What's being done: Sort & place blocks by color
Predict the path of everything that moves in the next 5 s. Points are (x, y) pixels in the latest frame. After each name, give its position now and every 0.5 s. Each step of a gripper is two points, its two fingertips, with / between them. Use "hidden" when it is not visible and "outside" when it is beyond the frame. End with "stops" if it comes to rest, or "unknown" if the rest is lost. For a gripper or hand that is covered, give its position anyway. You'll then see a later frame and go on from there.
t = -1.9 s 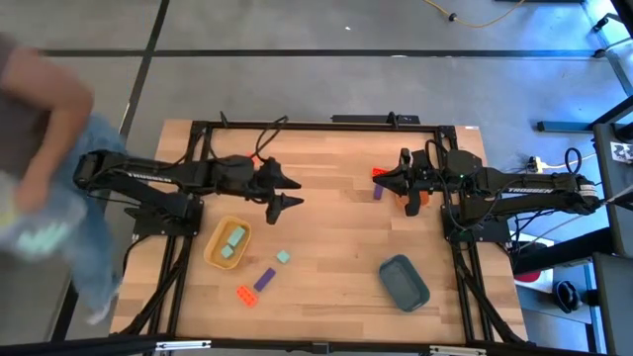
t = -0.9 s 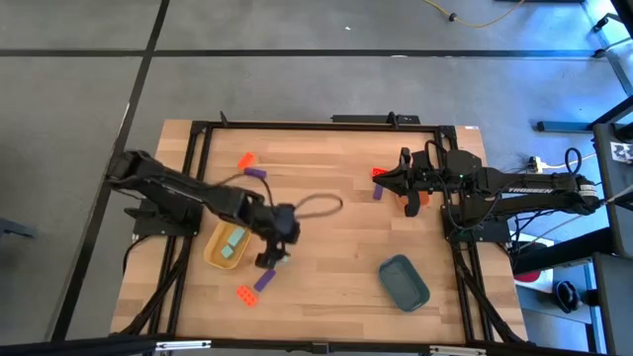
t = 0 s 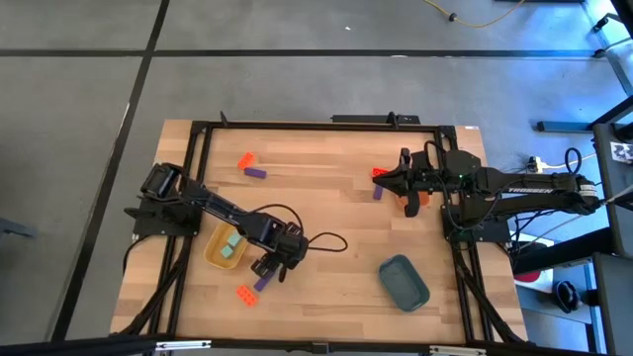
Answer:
teal cube: hidden hidden hidden (288, 195) (279, 181) (270, 187) (251, 213) (231, 238) hidden hidden hidden
robot's left gripper: (289, 252)/(280, 263) (289, 252)/(282, 261) (286, 238)/(283, 245) (293, 185)/(294, 192) (282, 178)/(283, 185) (282, 180)/(283, 186) (249, 212)/(250, 219) (228, 234)/(227, 242) stops

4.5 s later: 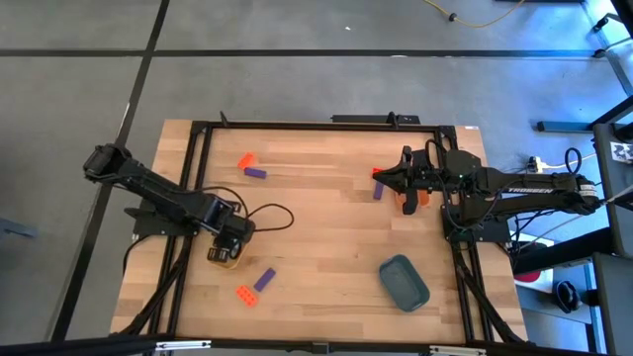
robot's left gripper: (232, 235)/(230, 243) (231, 231)/(229, 238) (232, 230)/(228, 239) (233, 230)/(230, 242) (275, 168)/(277, 182) (276, 166)/(276, 176) (275, 165)/(276, 176) (271, 152)/(276, 161) (252, 168)/(252, 181) (258, 169)/(254, 181) (259, 170)/(256, 181)

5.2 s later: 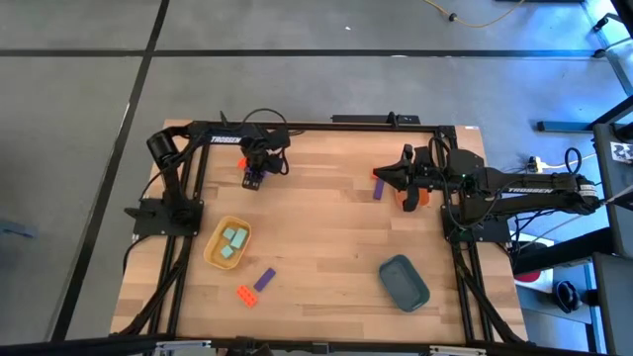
purple block: (255, 173) (255, 173) (273, 173) (291, 173) (305, 173) (305, 173) (305, 174) (306, 176) (306, 179) stops
robot's left gripper: (260, 171)/(256, 182) (259, 177)/(258, 182) (283, 163)/(285, 168) (308, 153)/(309, 157) (307, 170)/(308, 175) (307, 170)/(308, 175) (307, 170)/(308, 175) (307, 169)/(308, 174) (309, 175)/(309, 180) stops
robot's right gripper: (374, 172)/(374, 171) (374, 172)/(374, 171) (374, 172)/(374, 171) (374, 172)/(374, 171) (373, 172)/(373, 171) (370, 174)/(370, 173) (370, 174)/(370, 173) (370, 174)/(370, 173) (370, 174)/(370, 173) (370, 173)/(370, 171) (352, 186)/(352, 169)

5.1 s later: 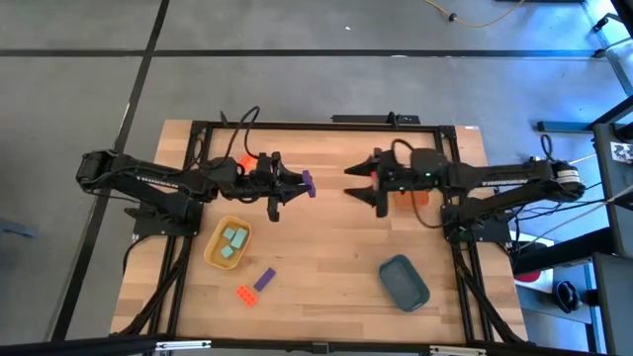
purple block: (309, 184) (317, 182) (326, 180) (349, 175) (371, 171) (390, 168) (402, 169) (408, 176) hidden hidden (405, 189)
robot's left gripper: (311, 180)/(312, 186) (327, 177)/(328, 183) (329, 178)/(329, 183) (327, 173)/(329, 181) (301, 163)/(302, 174) (274, 153)/(274, 164) stops
robot's right gripper: (344, 190)/(345, 172) (325, 198)/(324, 181) (324, 195)/(324, 181) (324, 191)/(325, 185) (366, 184)/(367, 178) (385, 174)/(385, 168) (391, 168)/(395, 164) (408, 192)/(414, 190) (405, 194)/(413, 192) (405, 186)/(414, 182) (372, 158)/(374, 150)

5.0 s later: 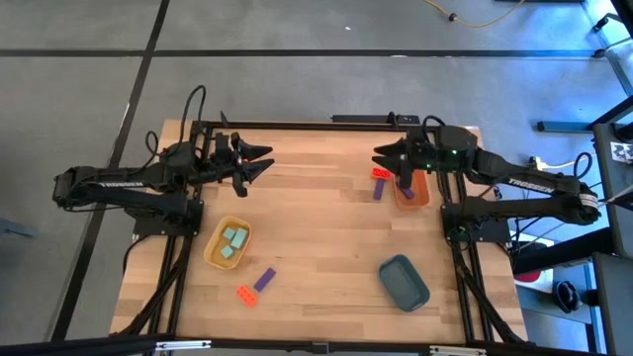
robot's right gripper: (372, 158)/(374, 150) (370, 165)/(370, 154) (370, 164)/(370, 154) (369, 163)/(369, 155) (365, 176)/(371, 169) (376, 182)/(379, 172) (378, 175)/(382, 165) (374, 179)/(378, 169) (374, 177)/(379, 167) (367, 157)/(372, 149) (365, 162)/(371, 154)

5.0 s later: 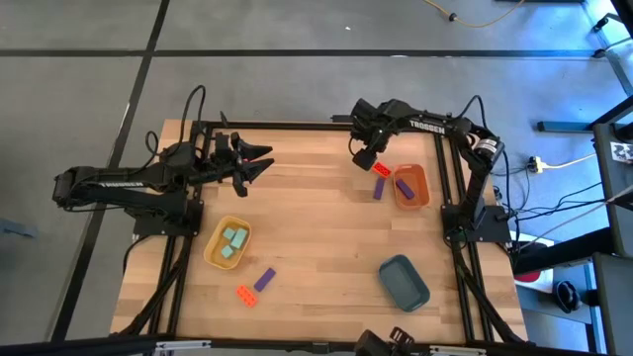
robot's right gripper: (365, 162)/(371, 154) (371, 165)/(378, 158) (373, 168)/(380, 162) (378, 165)/(385, 158) (377, 165)/(383, 159) (375, 164)/(381, 159) (374, 164)/(381, 160) (381, 166)/(387, 162) (377, 164)/(383, 160) (379, 169)/(385, 165) (380, 168)/(381, 167)

